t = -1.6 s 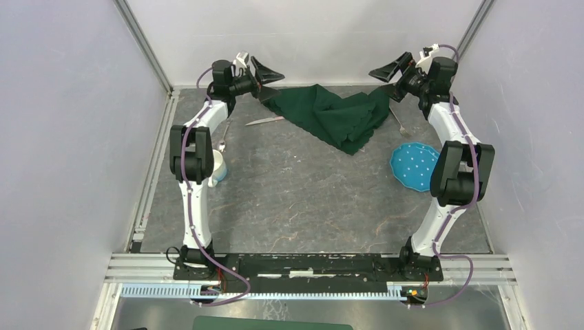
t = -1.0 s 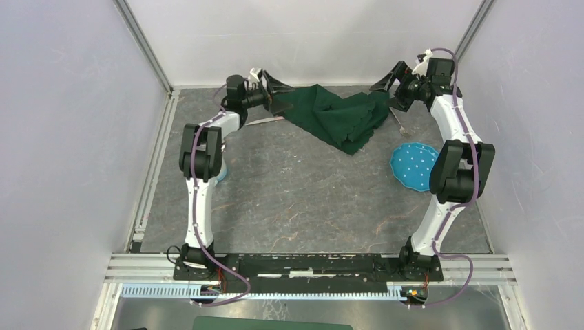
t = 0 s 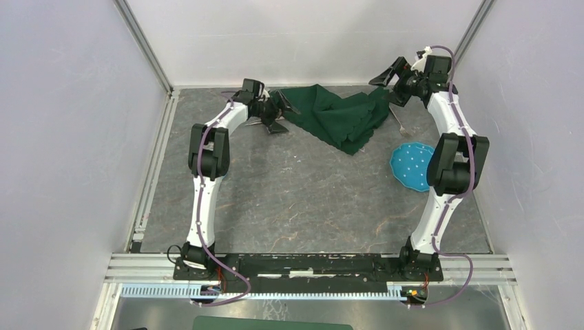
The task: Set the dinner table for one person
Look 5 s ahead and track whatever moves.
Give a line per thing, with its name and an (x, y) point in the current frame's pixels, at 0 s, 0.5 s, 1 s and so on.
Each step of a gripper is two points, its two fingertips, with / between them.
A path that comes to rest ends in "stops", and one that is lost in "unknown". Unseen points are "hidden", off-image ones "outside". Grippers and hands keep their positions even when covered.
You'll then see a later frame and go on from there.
dark green cloth placemat: (336, 114) (336, 114) (336, 114) (336, 114) (335, 114) (326, 114) (313, 113) (310, 112) (306, 109) (303, 108) (301, 108)
robot's left gripper: (289, 130)/(300, 115) (284, 129)/(297, 116) (283, 129)/(296, 118) (296, 118)/(300, 113) (298, 116)/(298, 116) (287, 92)/(287, 92) (286, 94)/(286, 94) (286, 92)/(286, 92) (280, 78)/(280, 78) (281, 74)/(281, 74) (281, 71)/(281, 71)
robot's right gripper: (371, 83)/(382, 96) (369, 81)/(380, 94) (370, 80)/(380, 93) (372, 80)/(382, 92) (373, 83)/(382, 96) (371, 79)/(379, 91) (365, 77)/(372, 89) (313, 106)/(318, 118) (317, 77)/(319, 90) (299, 104)/(303, 116) (299, 114)/(304, 125)

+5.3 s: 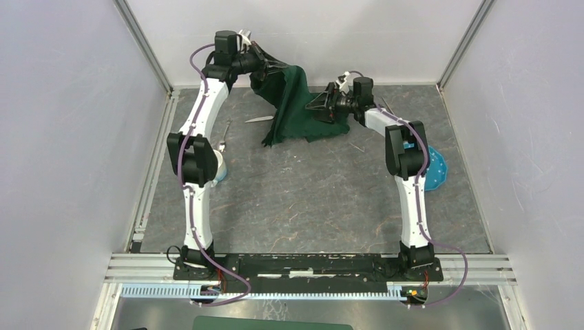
robot's left gripper: (288, 66)/(288, 66) (287, 56)/(287, 56) (278, 45)/(278, 45) (292, 53)/(292, 53) (304, 60)/(304, 60) (304, 60)/(304, 60) (300, 56)/(300, 56) (295, 52)/(295, 52) stops
robot's right gripper: (306, 108)/(312, 118) (313, 105)/(319, 115) (316, 82)/(317, 93) (327, 54)/(321, 64) (316, 61)/(319, 64) (315, 101)/(326, 97) (311, 98)/(323, 87) (305, 91)/(316, 80) (294, 91)/(303, 81) (292, 97)/(298, 90) (294, 98)/(294, 98)

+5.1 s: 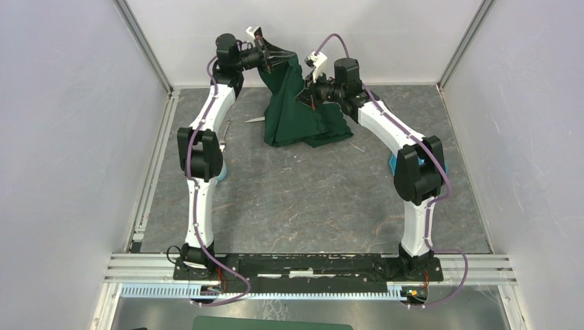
dark green cloth placemat: (298, 108) (304, 98) (304, 97) (314, 95) (340, 94) (344, 91) (346, 88) (345, 88) (347, 87) (353, 85) (354, 85)
robot's left gripper: (295, 54)/(295, 54) (289, 53)/(289, 53) (284, 50)/(284, 50) (275, 53)/(274, 37) (266, 55)/(266, 36) (297, 76)/(307, 66) (276, 80)/(296, 82) (280, 93)/(302, 104) (282, 82)/(304, 96) (284, 77)/(304, 86) (306, 78)/(323, 87)
robot's right gripper: (295, 98)/(295, 98) (319, 67)/(319, 67) (317, 63)/(317, 63) (325, 56)/(325, 56) (345, 40)/(345, 40) (352, 32)/(352, 32) (354, 28)/(354, 28) (353, 28)/(353, 28) (359, 26)/(359, 26) (365, 24)/(365, 24) (367, 27)/(367, 27)

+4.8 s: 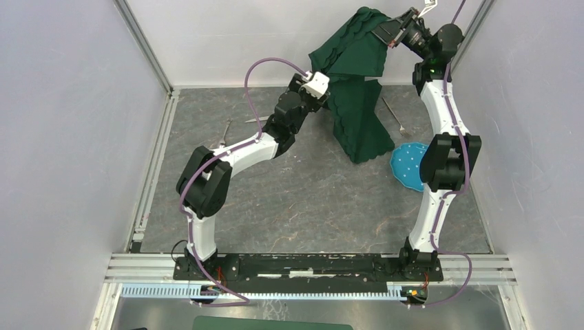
dark green cloth placemat: (354, 85) (353, 87) (358, 84) (370, 78) (375, 79) (374, 84) (374, 91) (373, 92) (367, 89) (361, 86) (353, 87)
robot's left gripper: (302, 77)/(320, 87) (310, 76)/(325, 84) (318, 74)/(332, 82) (323, 82)/(335, 90) (327, 82)/(341, 91) (329, 74)/(344, 83) (338, 91)/(349, 101) (333, 94)/(344, 103) (334, 78)/(335, 79) (315, 69)/(315, 69) (257, 31)/(257, 31)
robot's right gripper: (368, 24)/(368, 24) (367, 33)/(367, 33) (370, 24)/(370, 24) (396, 13)/(396, 13) (396, 16)/(396, 16) (393, 24)/(393, 24) (392, 35)/(392, 35) (390, 36)/(390, 36) (390, 35)/(390, 35) (390, 31)/(390, 31) (379, 41)/(379, 41)

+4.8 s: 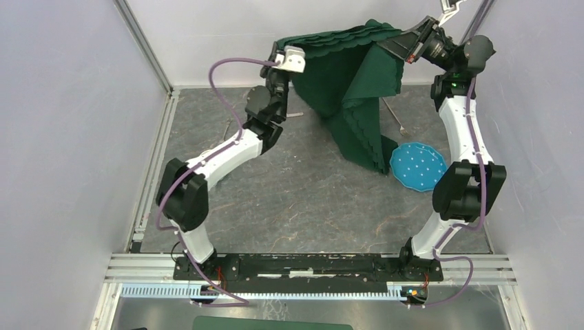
dark green cloth placemat: (351, 85) (356, 93) (360, 100) (360, 101) (359, 104) (358, 107) stops
robot's left gripper: (274, 41)/(274, 41) (220, 9)/(220, 9) (269, 15)/(277, 18) (342, 55)/(350, 64) (370, 88)/(379, 101) (373, 102)/(383, 119) (372, 109)/(380, 125) (377, 112)/(387, 130) (378, 114)/(388, 134) (371, 117)/(378, 128) (354, 110)/(354, 110)
robot's right gripper: (380, 40)/(380, 40) (376, 40)/(376, 40) (374, 26)/(374, 26) (371, 27)/(371, 27) (368, 37)/(368, 37) (369, 42)/(369, 42) (370, 42)/(370, 42) (370, 42)/(370, 42) (370, 45)/(370, 45) stops

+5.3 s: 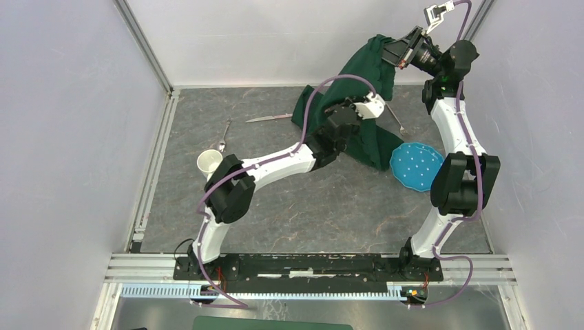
dark green cloth placemat: (354, 109) (351, 101) (342, 97) (319, 103) (307, 102) (288, 87) (289, 97) (328, 132) (334, 138) (335, 140) (339, 139)
silver fork: (224, 136) (224, 136) (224, 136) hidden (224, 136) (224, 136) hidden (234, 125) stops
robot's left gripper: (340, 97)/(340, 97) (317, 68)/(317, 68) (276, 54)/(276, 54) (260, 59)/(260, 59) (231, 46)/(231, 46) (225, 12)/(225, 12) outside outside (238, 5)/(238, 5) (252, 32)/(252, 32) (259, 58)/(259, 58)
robot's right gripper: (371, 49)/(371, 49) (373, 49)/(373, 49) (363, 52)/(363, 52) (339, 70)/(339, 70) (342, 81)/(342, 81) (350, 55)/(350, 55) (352, 61)/(352, 61) (348, 84)/(348, 84) (369, 93)/(369, 93) (369, 113)/(369, 113) (393, 105)/(393, 105)

